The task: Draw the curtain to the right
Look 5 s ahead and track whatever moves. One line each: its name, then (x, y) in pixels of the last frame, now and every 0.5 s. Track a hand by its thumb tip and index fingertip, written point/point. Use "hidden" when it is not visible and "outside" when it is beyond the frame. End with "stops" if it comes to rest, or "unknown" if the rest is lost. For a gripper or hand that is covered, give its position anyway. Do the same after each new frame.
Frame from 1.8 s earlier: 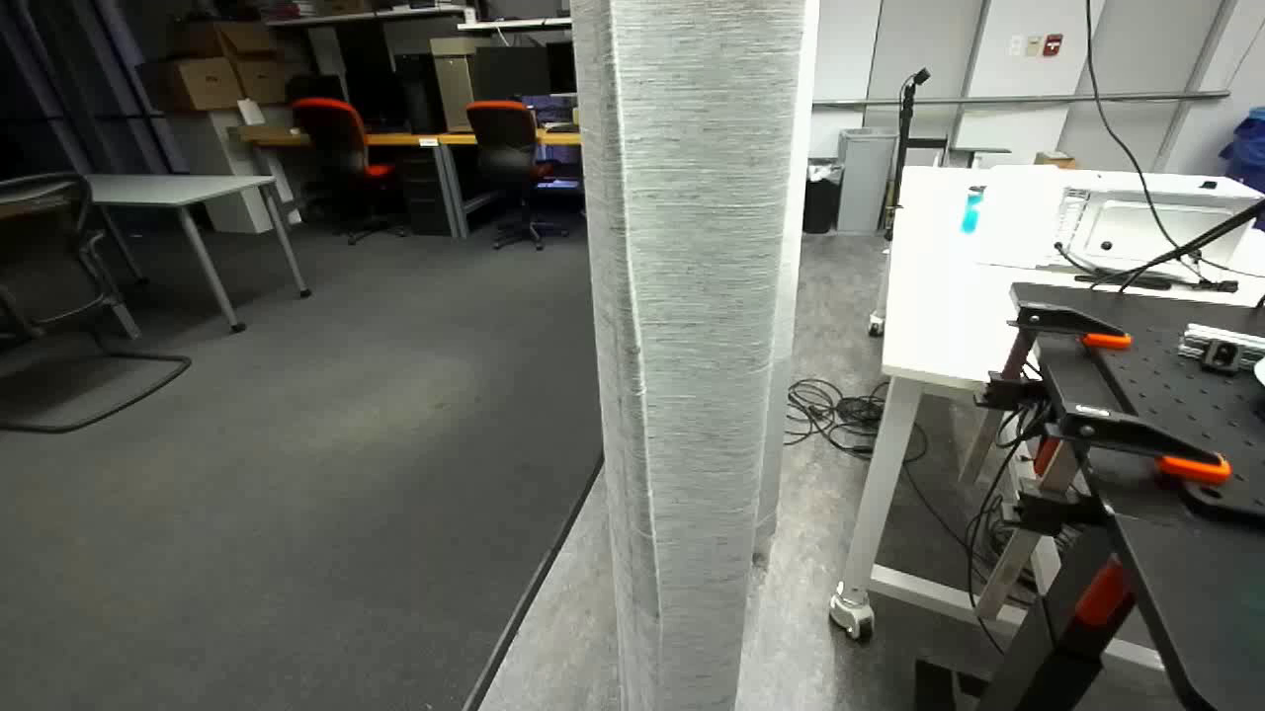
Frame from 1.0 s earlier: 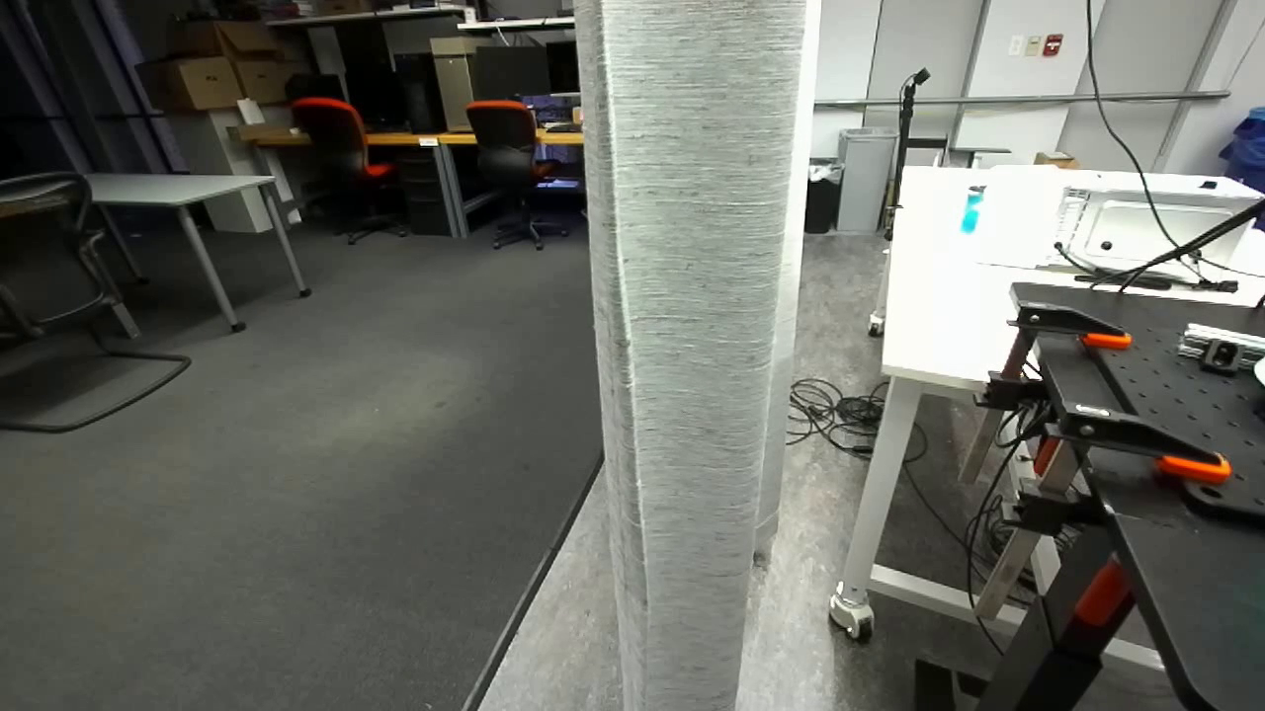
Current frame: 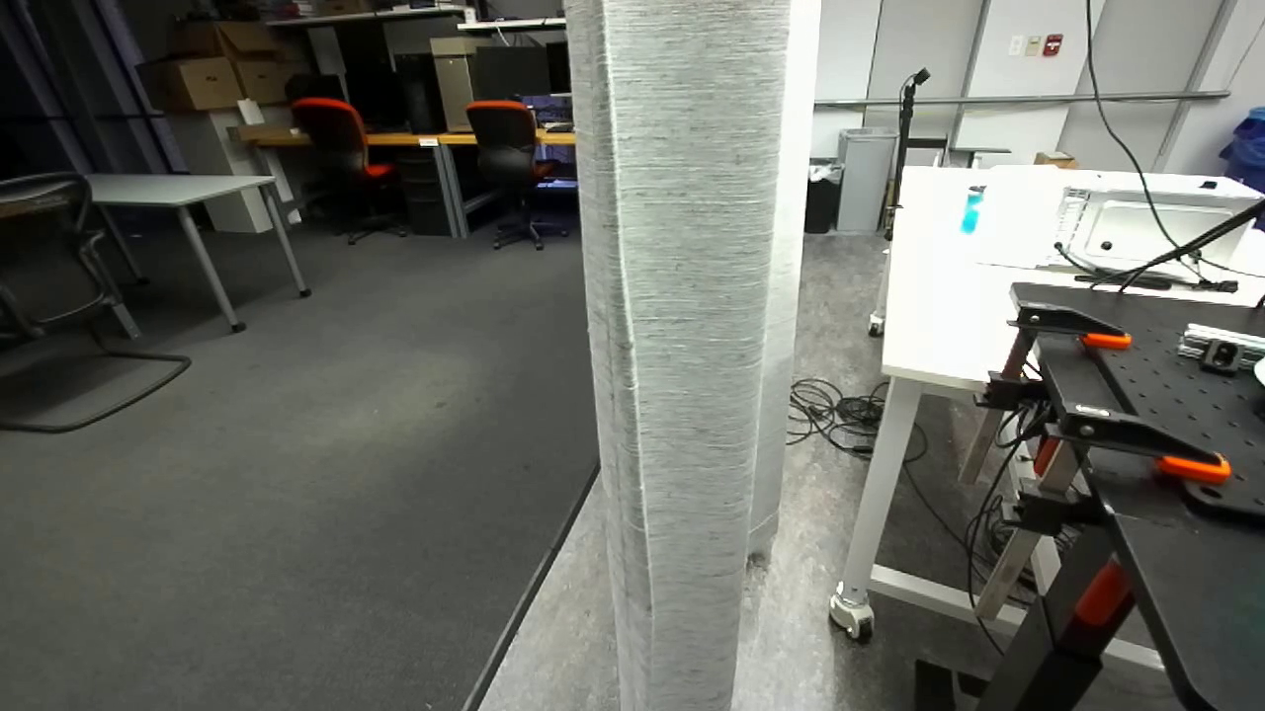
light grey curtain: (688, 330) (680, 328) (673, 327) (666, 326) (658, 324) (674, 324) (702, 329) (729, 304) (752, 281) (773, 277) (793, 277)
human hand: outside outside outside outside outside (1245, 67)/(1227, 81) (1234, 48)/(1212, 63) (1229, 38)/(1204, 54) (1232, 36)/(1206, 52) (1246, 44)/(1225, 59) outside

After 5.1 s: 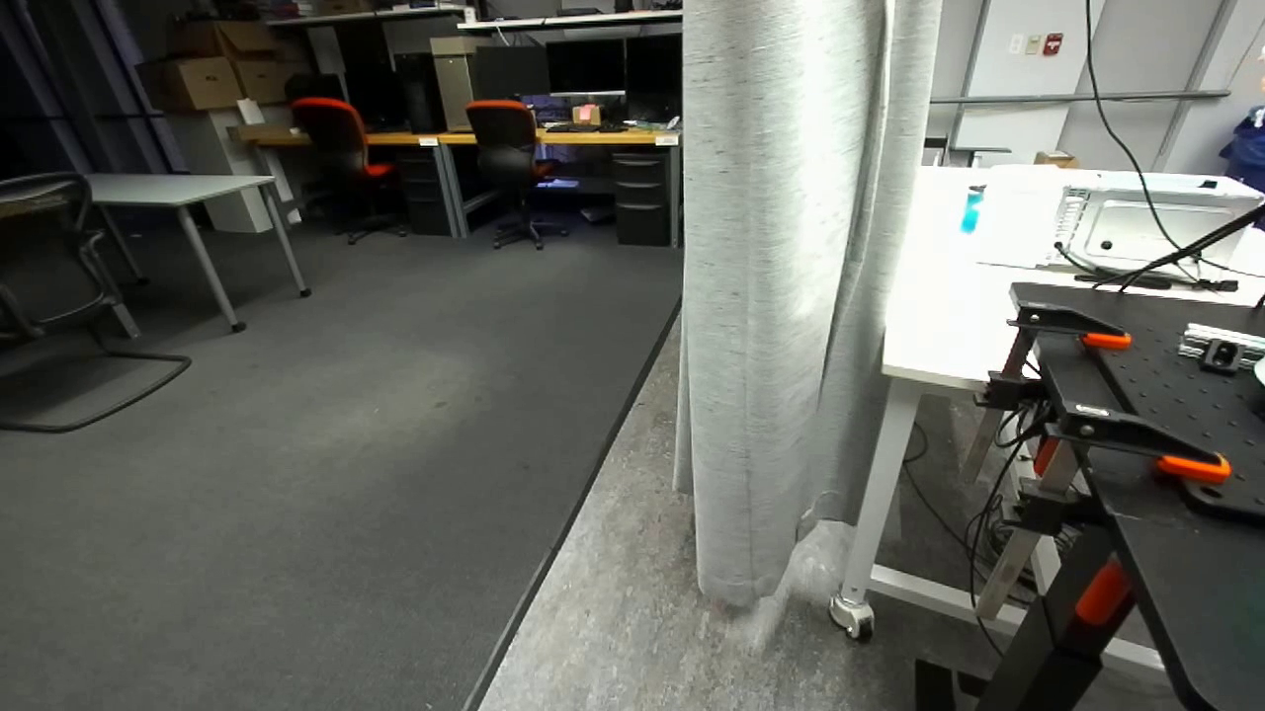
light grey curtain: (795, 277) (793, 265) (765, 271) (726, 302) (687, 333) (681, 342) (696, 336) (711, 330) stops

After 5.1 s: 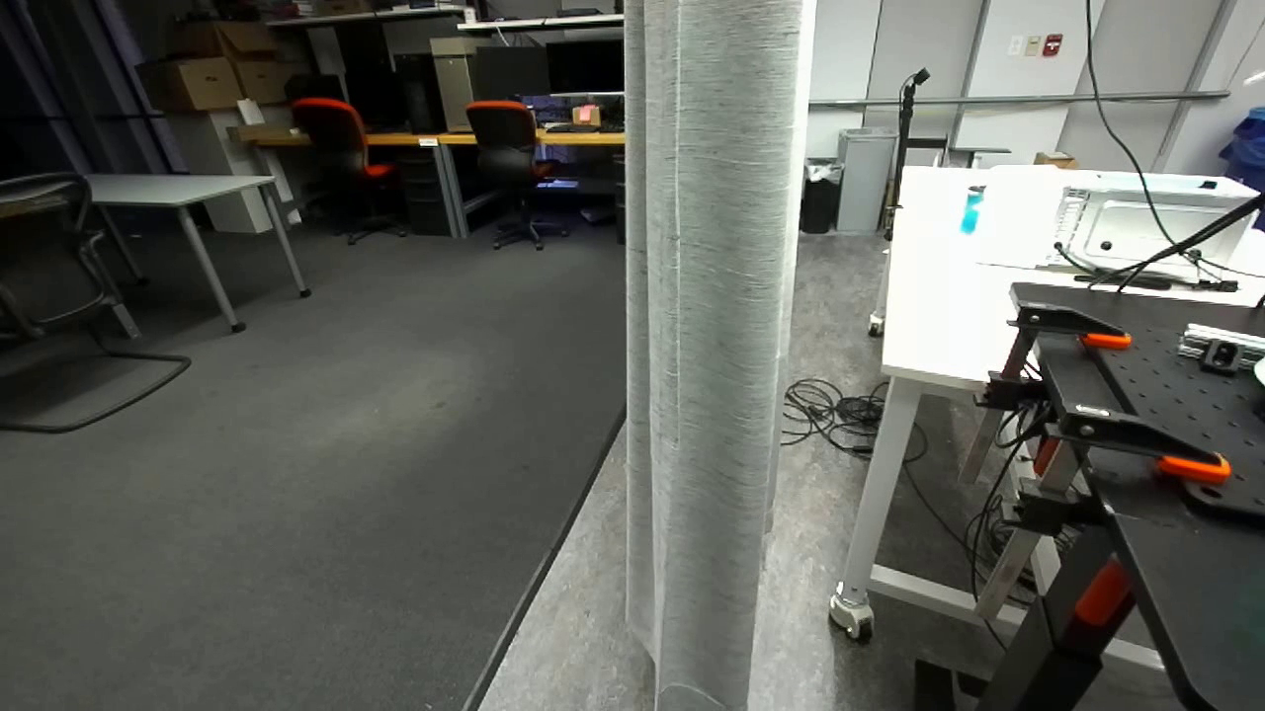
light grey curtain: (708, 330) (711, 326) (714, 322) (706, 314) (714, 318) (740, 296) (766, 274) (785, 258) (766, 276) (715, 320) (702, 331)
human hand: outside outside (1261, 34)/(1245, 51) (1245, 21)/(1217, 44) (1233, 4)/(1208, 18) (1244, 16)/(1224, 30) (1255, 28)/(1240, 43) (1263, 38)/(1253, 53) outside outside outside

